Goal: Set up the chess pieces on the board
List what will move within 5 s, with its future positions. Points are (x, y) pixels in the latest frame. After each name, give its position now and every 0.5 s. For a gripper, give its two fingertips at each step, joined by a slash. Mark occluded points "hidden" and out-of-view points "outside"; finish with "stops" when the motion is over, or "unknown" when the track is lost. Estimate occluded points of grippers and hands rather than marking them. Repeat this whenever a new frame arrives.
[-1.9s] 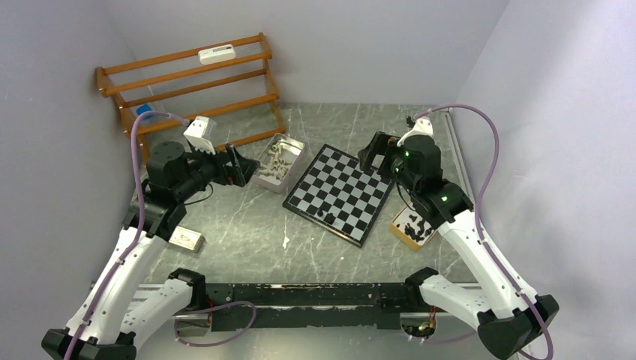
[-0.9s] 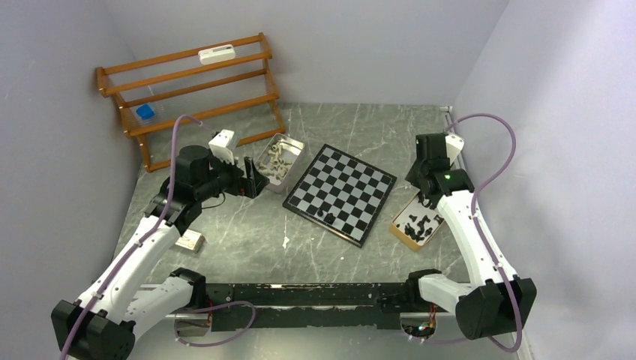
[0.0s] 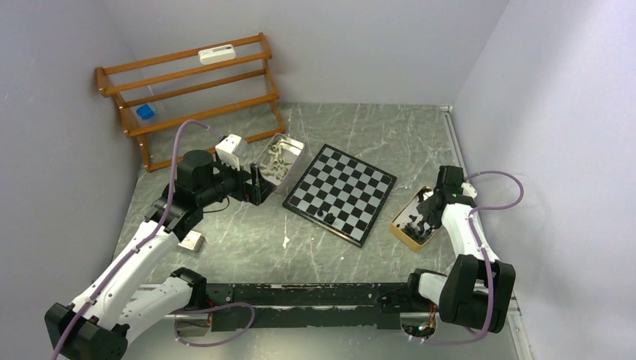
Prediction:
black chess pawn: (413, 219) (413, 219) (413, 219) (416, 214) (416, 197) (393, 182) (331, 176) (325, 174) stops
robot's left gripper: (252, 176)/(275, 186) (253, 176)/(276, 187) (253, 176)/(276, 187) (253, 176)/(276, 187) (252, 178)/(276, 187) (271, 170)/(288, 176) (298, 177)/(310, 182) (318, 173)/(326, 176) (322, 175)/(329, 178) stops
robot's right gripper: (422, 213)/(425, 217) (418, 213)/(421, 218) (415, 215)/(418, 219) (420, 214)/(422, 217) (431, 204)/(433, 206) (398, 177)/(400, 179) (334, 176)/(336, 178) (329, 173)/(330, 175) stops

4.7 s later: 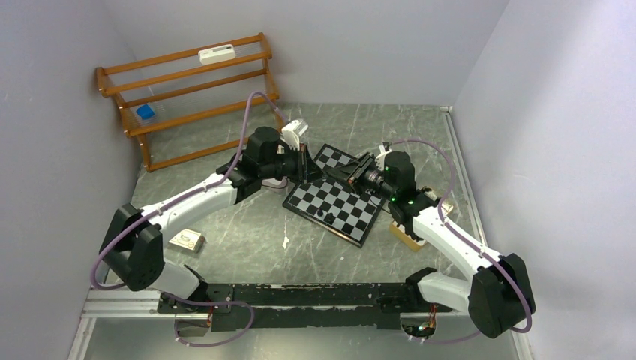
black chess pawn: (325, 174) (319, 173) (308, 175) hidden (300, 190) stops
robot's left gripper: (326, 176)/(327, 177) (326, 176)/(327, 176) (312, 174)/(312, 174) (301, 186)/(301, 186) (302, 193)/(302, 193) (300, 195)/(301, 195) (299, 194)/(303, 196) (298, 192)/(307, 197) (296, 159)/(319, 174) (269, 180)/(293, 197) (269, 180)/(292, 196)
robot's right gripper: (329, 172)/(330, 174) (328, 170)/(334, 181) (344, 176)/(360, 190) (359, 180)/(380, 192) (360, 181)/(381, 193) (360, 180)/(381, 193) (361, 180)/(382, 192) (361, 181)/(383, 193) (380, 170)/(406, 184) (425, 182)/(436, 192) (426, 195)/(429, 199)

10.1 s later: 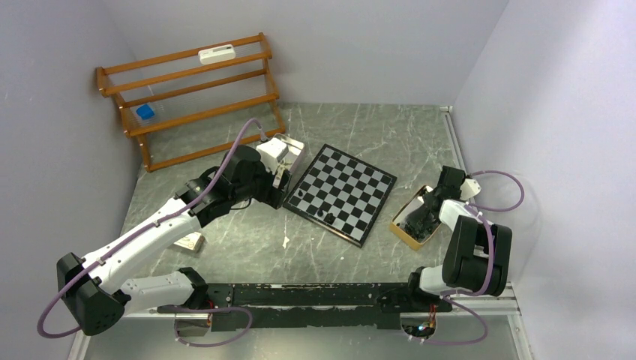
black chess pawn: (412, 219) (419, 212) (426, 206) (428, 199) (405, 186) (370, 180) (355, 181) stops
robot's left gripper: (266, 177)/(289, 192) (266, 177)/(289, 192) (267, 178)/(289, 193) (273, 183)/(293, 195) (300, 182)/(316, 188) (318, 174)/(332, 177) (335, 168)/(345, 169) (344, 173)/(353, 174) (348, 177)/(355, 178) (350, 179)/(356, 180) (354, 184)/(355, 184)
robot's right gripper: (429, 200)/(432, 203) (432, 199)/(433, 201) (435, 201)/(436, 203) (436, 197)/(437, 198) (415, 183)/(416, 184) (369, 177)/(370, 178) (359, 181)/(360, 182) stops

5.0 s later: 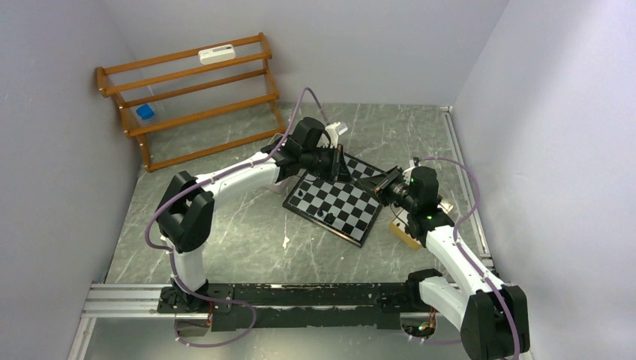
black chess pawn: (354, 181) (339, 179) (314, 181) (312, 192) (311, 197) stops
robot's left gripper: (354, 184)/(354, 184) (340, 179)/(341, 179) (312, 180)/(313, 181) (312, 191)/(313, 192) (311, 195)/(311, 195) (309, 199)/(310, 199) (309, 199)/(310, 199) (310, 198)/(311, 198) (306, 194)/(315, 199) (310, 163)/(330, 173) (282, 168)/(308, 185)
robot's right gripper: (358, 180)/(359, 181) (357, 176)/(367, 191) (364, 185)/(380, 198) (365, 187)/(382, 200) (367, 187)/(385, 200) (368, 187)/(386, 200) (368, 186)/(386, 199) (369, 186)/(387, 199) (369, 186)/(387, 199) (375, 178)/(395, 195) (423, 175)/(439, 196)

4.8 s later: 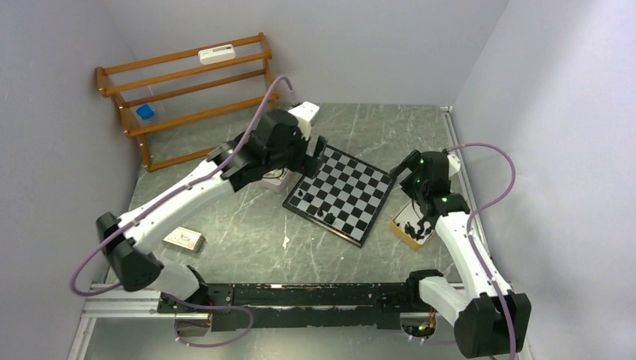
robot's left gripper: (296, 149)/(323, 164) (277, 178)/(302, 195) stops
robot's right gripper: (393, 171)/(413, 190) (430, 189)/(438, 201) (428, 206)/(433, 216) (421, 215)/(428, 227) (420, 213)/(427, 223) (417, 215)/(427, 226) (420, 219)/(425, 225) (424, 215)/(428, 219) (428, 208)/(432, 212) (427, 211)/(432, 216) (426, 213)/(430, 218)

